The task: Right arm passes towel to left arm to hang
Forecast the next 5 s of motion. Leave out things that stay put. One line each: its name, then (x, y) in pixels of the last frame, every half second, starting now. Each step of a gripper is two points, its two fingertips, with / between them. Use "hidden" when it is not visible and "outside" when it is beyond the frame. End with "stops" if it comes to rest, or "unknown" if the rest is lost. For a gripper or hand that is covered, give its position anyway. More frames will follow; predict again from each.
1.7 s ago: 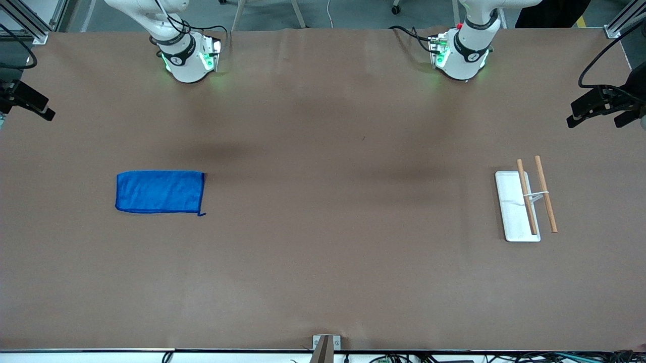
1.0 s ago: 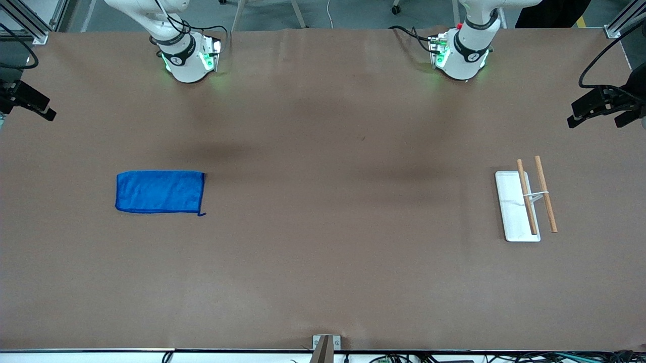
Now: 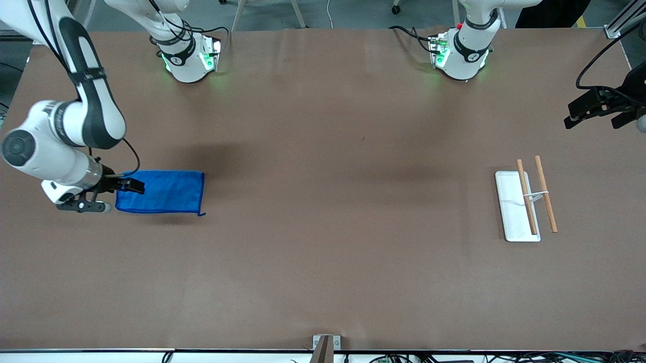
blue towel: (160, 193) (160, 193) (161, 193) (162, 193) (161, 193) (176, 194) (199, 195) (271, 172) (347, 145) (393, 121) (409, 103)
robot's left gripper: (569, 122)/(613, 122) (565, 124)/(608, 124) (564, 124)/(607, 124) (563, 124)/(606, 124) (563, 125)/(606, 125) (548, 126)/(591, 128) (540, 125)/(581, 128) (508, 115)/(539, 126) (475, 106)/(487, 124) (448, 115)/(447, 130) (441, 125)/(431, 135)
robot's right gripper: (114, 190)/(142, 191) (132, 198)/(158, 197) (137, 192)/(162, 191) (142, 192)/(158, 192) (148, 193)/(149, 193) (132, 194)/(134, 194) (173, 190)/(175, 190) (269, 167)/(270, 167) (348, 141)/(349, 141) (395, 113)/(396, 113) (415, 99)/(416, 99)

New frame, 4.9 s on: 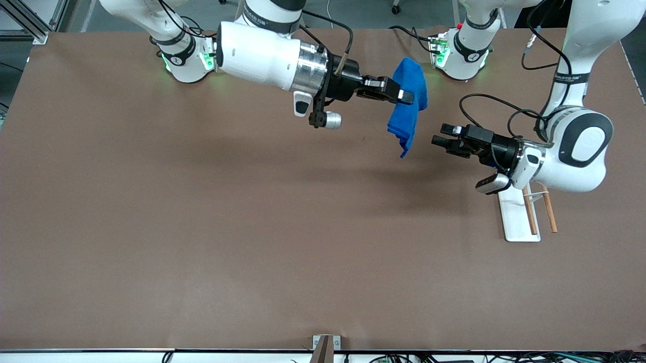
blue towel: (408, 104) (416, 101) (425, 98) (428, 99) (426, 114) (430, 135) (450, 154) (474, 161) (503, 173) (529, 182) (544, 190)
robot's left gripper: (442, 125)/(433, 136) (437, 122)/(420, 132) (431, 119)/(415, 129) (437, 121)/(422, 130) (437, 122)/(435, 123) (443, 121)/(442, 122) (467, 127)/(466, 128) (490, 142)/(490, 143) (530, 156)/(530, 156) (563, 169)/(564, 169) (590, 187)/(591, 187)
robot's right gripper: (412, 99)/(413, 99) (429, 97)/(429, 97) (435, 93)/(436, 92) (435, 92)/(436, 92) (436, 92)/(437, 92) (402, 114)/(417, 112) (272, 159)/(302, 161) (149, 188)/(182, 199) (34, 163)/(72, 173) outside/(15, 127) outside/(21, 130)

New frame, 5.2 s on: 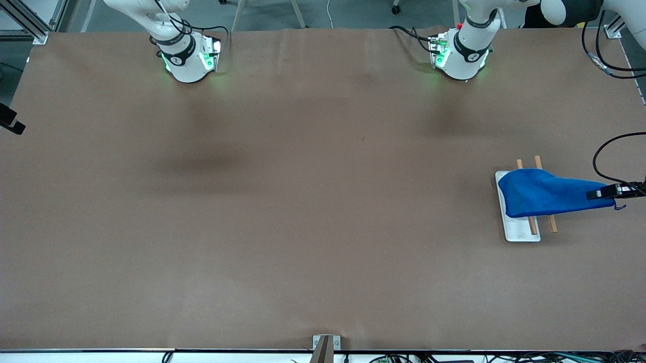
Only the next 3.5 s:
blue towel: (548, 194) (542, 195) (540, 195) (527, 196) stops
robot's left gripper: (589, 194)/(590, 194) (577, 197)/(579, 197) (586, 200)/(594, 199) (602, 210)/(632, 213) (594, 203)/(636, 208) (592, 154)/(639, 164) (585, 101)/(633, 106) (571, 102)/(618, 108)

